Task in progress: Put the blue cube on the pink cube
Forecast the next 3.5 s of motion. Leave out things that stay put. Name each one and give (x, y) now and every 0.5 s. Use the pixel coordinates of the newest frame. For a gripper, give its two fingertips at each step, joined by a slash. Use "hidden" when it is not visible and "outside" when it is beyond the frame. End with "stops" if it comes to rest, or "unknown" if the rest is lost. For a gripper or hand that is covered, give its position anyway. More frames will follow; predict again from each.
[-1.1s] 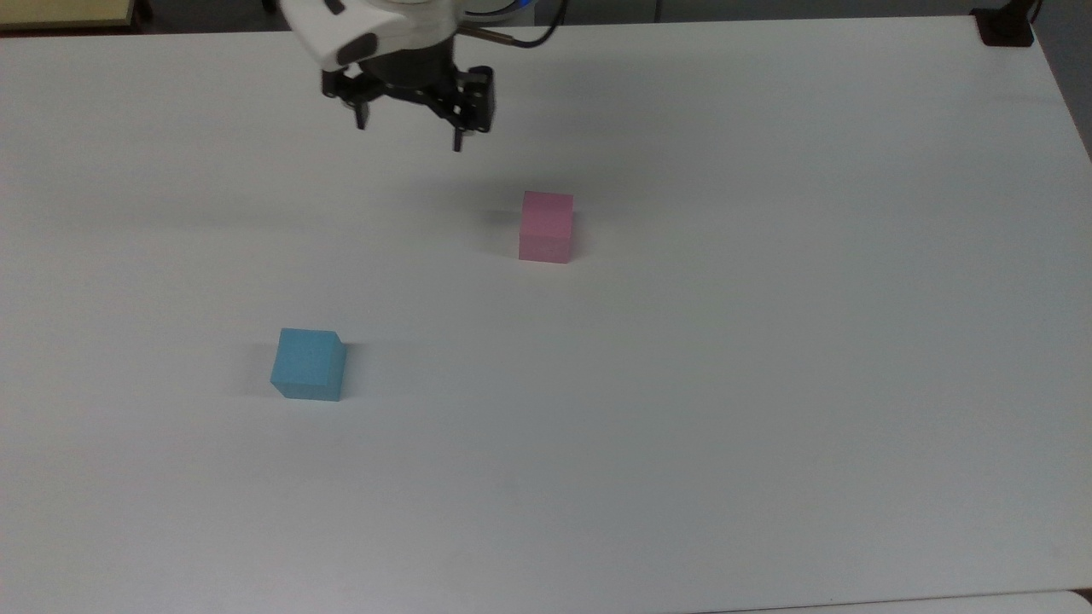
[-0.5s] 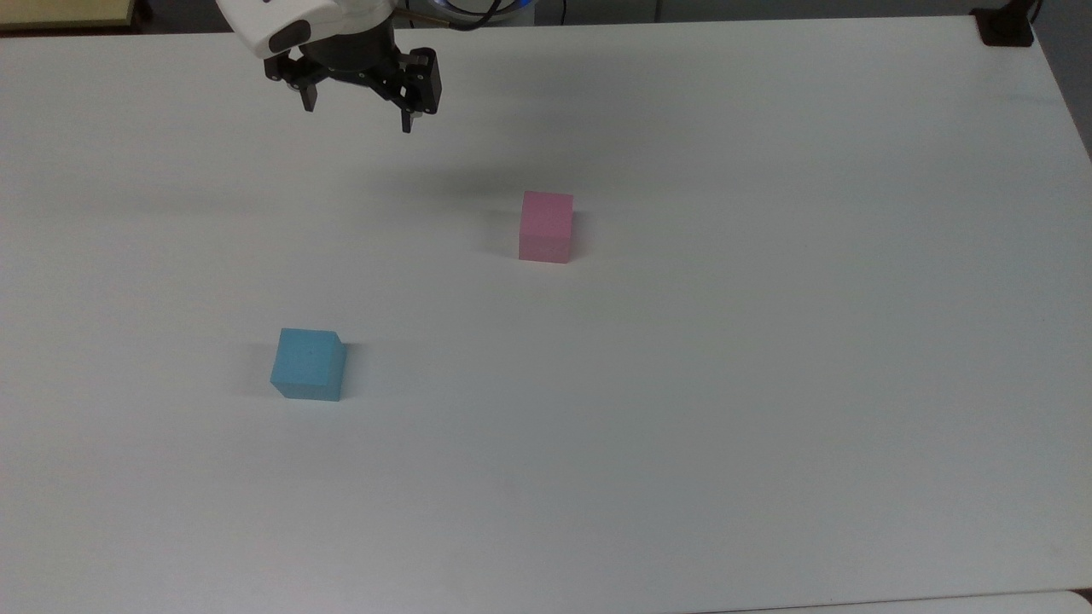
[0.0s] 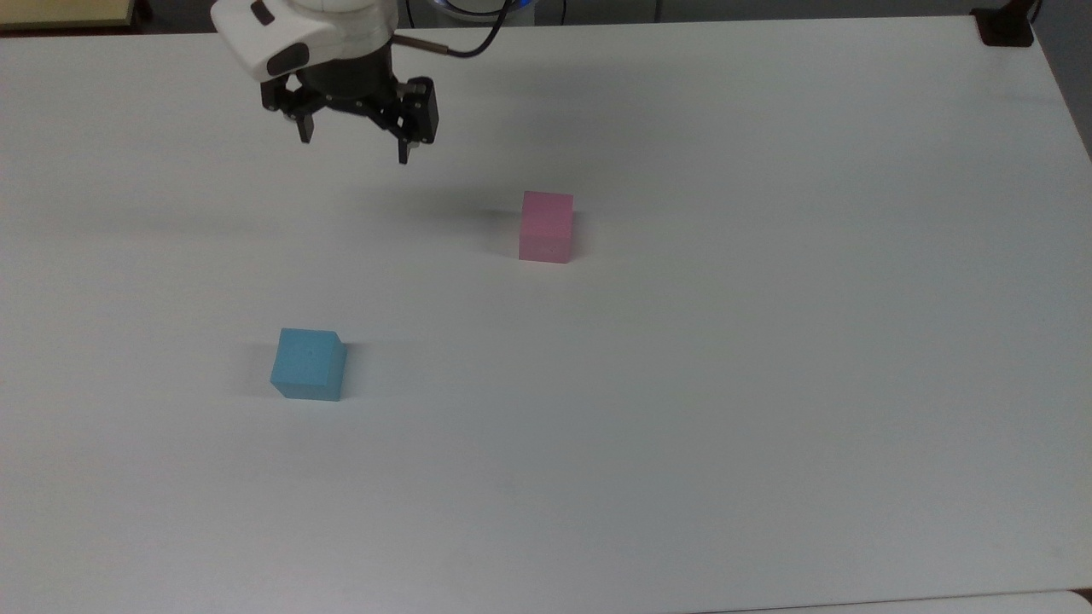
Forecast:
blue cube: (309, 363) (309, 363) (305, 367) (353, 334) (469, 258) (549, 210) stops
gripper: (312, 134)/(401, 152) (255, 266)/(338, 287) (270, 361)/(345, 379) (310, 355)/(362, 366) (501, 232)/(551, 231) (526, 222)/(573, 220) (516, 212)/(587, 214) (494, 151)/(573, 158)

